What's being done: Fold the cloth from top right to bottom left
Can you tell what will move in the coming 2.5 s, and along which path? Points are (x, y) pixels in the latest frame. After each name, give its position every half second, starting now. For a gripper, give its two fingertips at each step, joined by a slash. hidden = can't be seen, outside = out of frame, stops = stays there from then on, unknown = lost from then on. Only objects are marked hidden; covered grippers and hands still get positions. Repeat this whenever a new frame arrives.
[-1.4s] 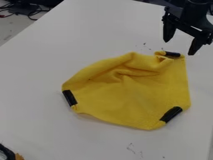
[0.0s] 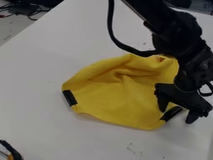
yellow cloth with black tape: (133, 90) (130, 97) (124, 122) (122, 132) stops
black robot gripper: (162, 112)/(188, 123) (161, 129)/(170, 130) (157, 159)/(163, 159) (155, 156)/(166, 159) (149, 137)/(178, 152) (155, 121)/(190, 141)

